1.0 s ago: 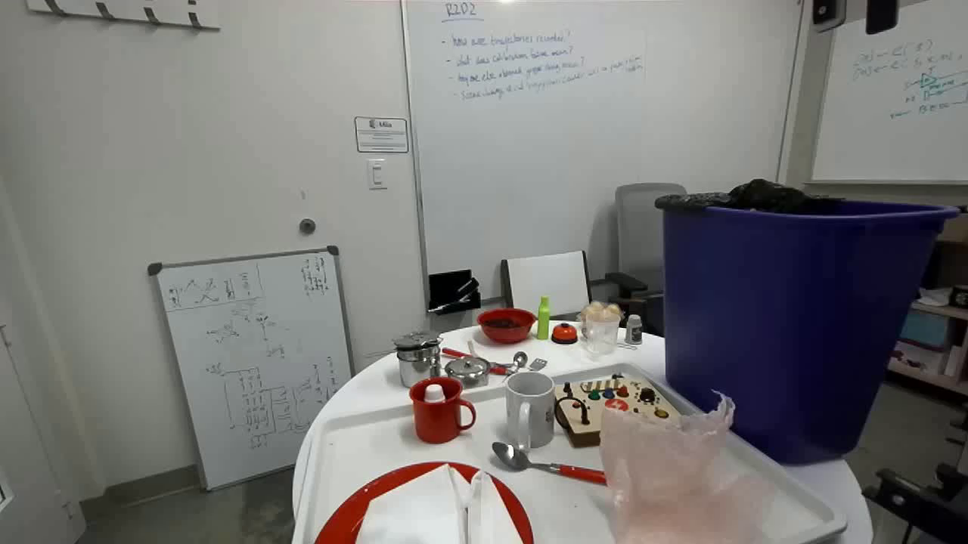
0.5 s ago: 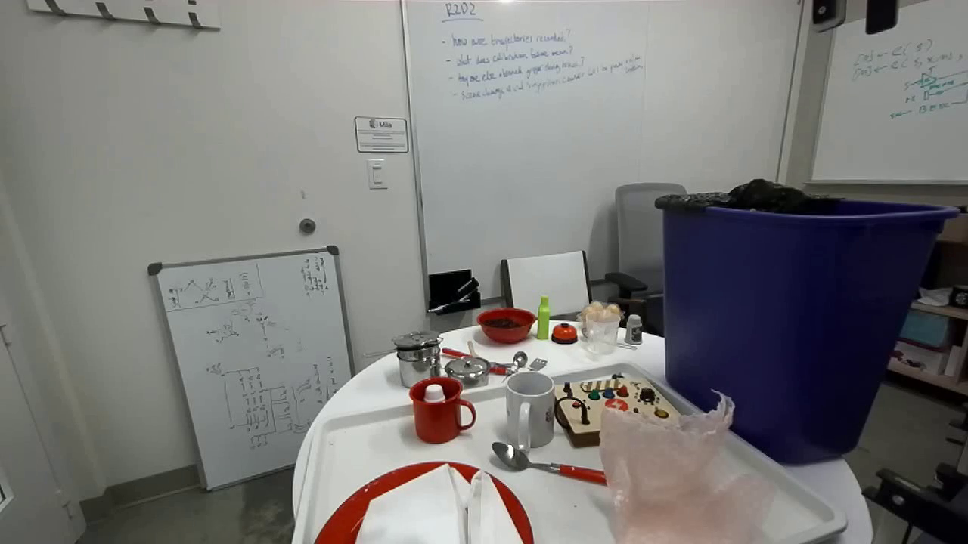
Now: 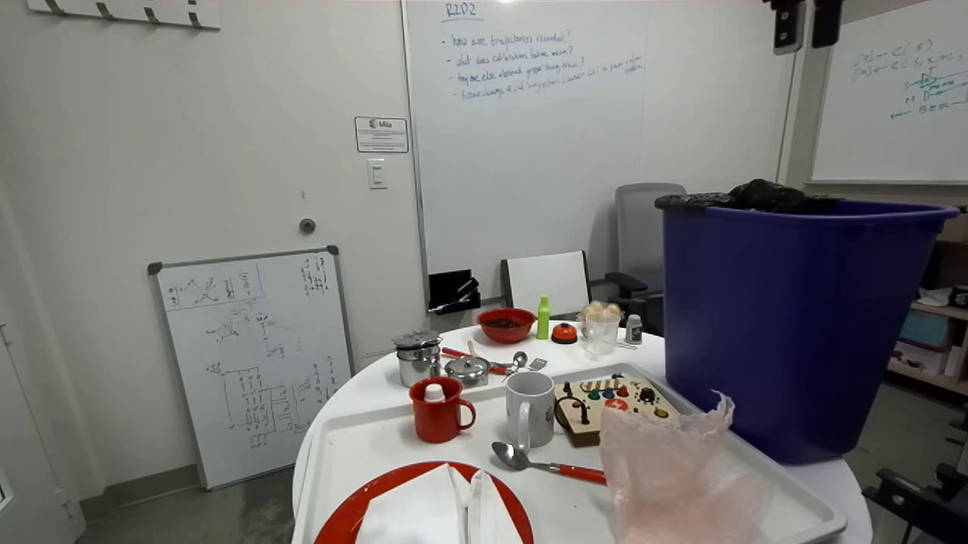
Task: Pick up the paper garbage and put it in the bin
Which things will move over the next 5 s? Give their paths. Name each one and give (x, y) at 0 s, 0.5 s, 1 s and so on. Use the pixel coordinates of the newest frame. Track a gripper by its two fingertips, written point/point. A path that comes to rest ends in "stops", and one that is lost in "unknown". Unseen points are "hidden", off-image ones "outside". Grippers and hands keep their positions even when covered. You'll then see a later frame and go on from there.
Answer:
pink bubble wrap: (679, 484) (679, 484) (679, 484) (679, 484) (679, 484) (679, 484) (679, 484) (679, 484) (679, 483) (677, 479) (675, 428)
gripper: (828, 46)/(791, 54) (728, 143)/(718, 153) (713, 243)/(730, 256) (712, 284)/(731, 302) (693, 298)/(713, 319) (663, 353)/(681, 379) (654, 397)/(669, 424) (650, 430)/(667, 458) (648, 447)/(659, 466) (653, 451)/(654, 453) (651, 395)/(653, 397)

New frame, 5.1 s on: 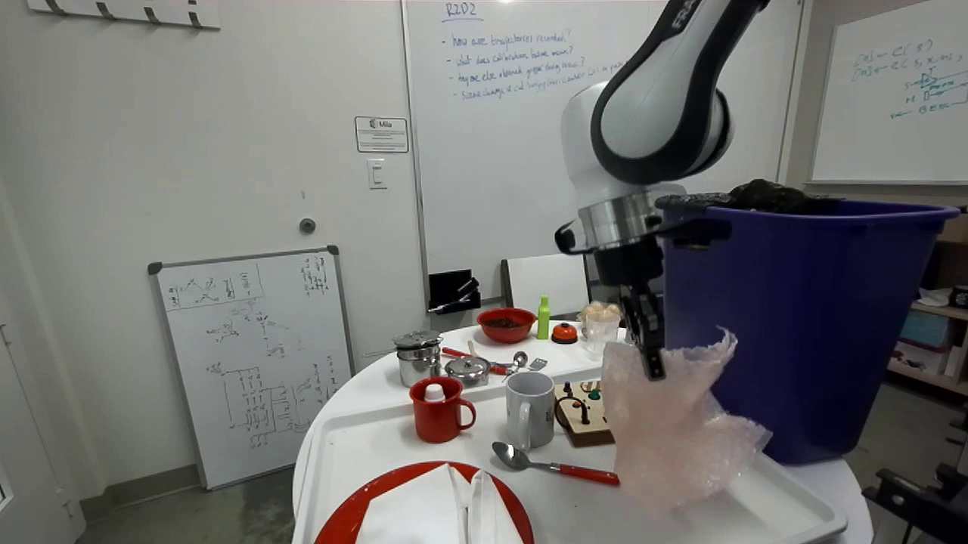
pink bubble wrap: (675, 422) (673, 300) (675, 213) (685, 145) (706, 107) (775, 109) (842, 126) (856, 162) (829, 216) (817, 242) hidden
gripper: (654, 379)/(655, 381) (660, 262)/(662, 264) (666, 177)/(666, 179) (679, 107)/(678, 109) (708, 64)/(707, 66) (774, 66)/(772, 68) (840, 71)/(837, 74) (842, 122)/(838, 126) (801, 179)/(798, 182) (795, 206)/(781, 213) (799, 195)/(760, 212)

